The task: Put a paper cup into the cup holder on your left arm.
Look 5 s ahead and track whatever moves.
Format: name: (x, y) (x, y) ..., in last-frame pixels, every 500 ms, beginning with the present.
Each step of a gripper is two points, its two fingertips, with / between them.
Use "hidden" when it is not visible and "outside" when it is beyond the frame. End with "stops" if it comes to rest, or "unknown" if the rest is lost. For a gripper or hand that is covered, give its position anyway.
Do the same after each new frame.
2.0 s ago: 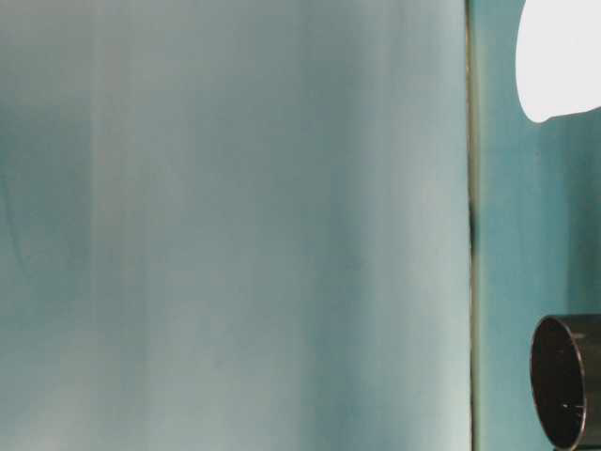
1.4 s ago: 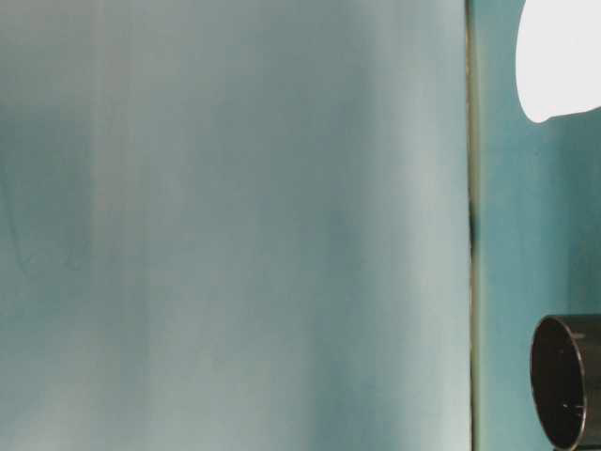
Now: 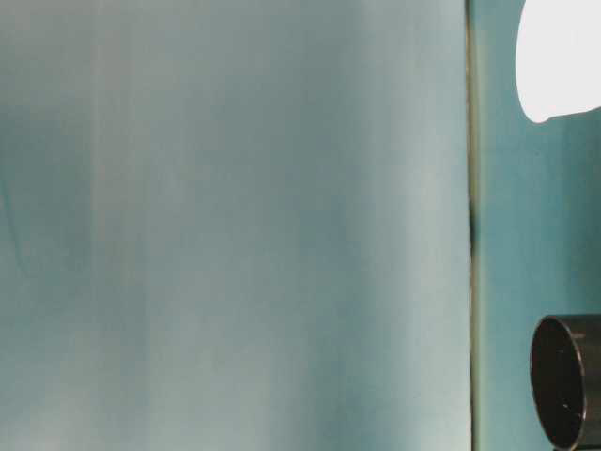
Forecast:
black mug-shaped cup holder: (573, 382) (573, 382) (573, 382) (573, 382) (573, 382) (573, 381) (567, 323) (561, 263) (556, 211) (558, 201) (561, 195)
left gripper: outside outside outside outside outside outside outside outside (560, 276)/(570, 281) (562, 266)/(572, 272) (567, 261)/(578, 267)

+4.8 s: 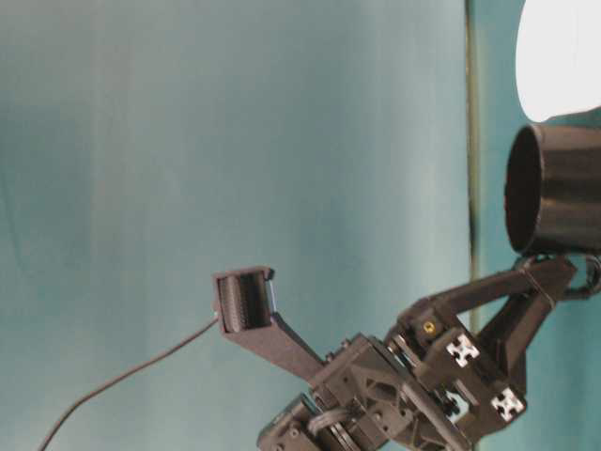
black mug-shaped cup holder: (559, 195) (564, 193) (568, 194) (570, 198) (572, 203) stops
left gripper: (563, 260)/(574, 266) (574, 263)/(585, 269) (582, 265)/(593, 272) (588, 268)/(597, 275) (593, 271)/(599, 278) (579, 272)/(599, 279) (538, 307)/(575, 318) (508, 352)/(550, 369) (503, 367)/(544, 387) (504, 368)/(545, 388) (510, 374)/(550, 395)
right gripper: outside outside outside outside outside outside outside outside outside (504, 46)/(472, 57) (574, 59)/(533, 68)

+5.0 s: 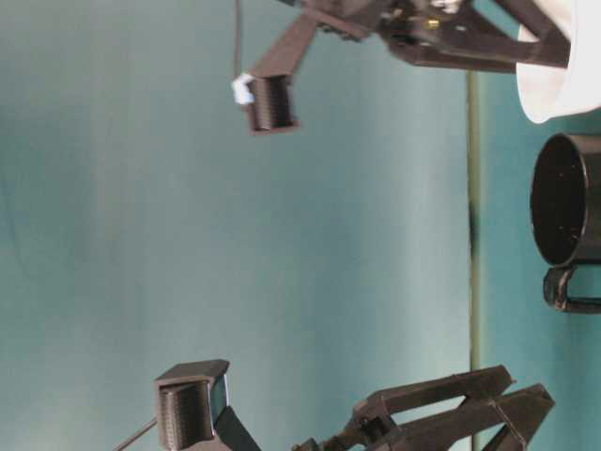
white paper cup: (565, 55) (565, 55) (563, 54) (475, 90) (410, 132) (455, 193) (506, 194) (517, 198) (528, 200) (539, 201) (542, 201)
left gripper: (510, 374)/(550, 395) (510, 375)/(550, 395) (510, 374)/(550, 394) (509, 373)/(549, 393) (509, 373)/(548, 391) (509, 375)/(546, 388) (509, 375)/(546, 388) (509, 374)/(545, 388) (508, 372)/(544, 384) stops
right gripper: (575, 59)/(533, 69) (577, 62)/(545, 70) (565, 64)/(553, 66) (445, 97)/(438, 97) (355, 137)/(352, 135) (406, 195)/(402, 191) (473, 198)/(466, 195) (485, 205)/(478, 200) (489, 216)/(480, 201) (493, 228)/(481, 202) (484, 205)/(473, 183)

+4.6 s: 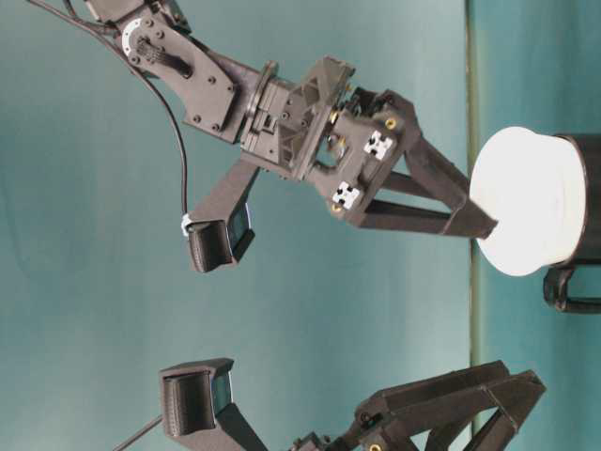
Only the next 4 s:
left gripper: (506, 368)/(542, 381) (508, 369)/(544, 381) (510, 369)/(545, 381) (512, 370)/(548, 382) (518, 373)/(557, 390) (523, 377)/(565, 399) (525, 381)/(569, 406) stops
right gripper: (494, 230)/(482, 202) (481, 197)/(470, 178) (469, 165)/(458, 154) (456, 123)/(447, 120) (447, 48)/(438, 45) (441, 2)/(432, 0) outside outside outside

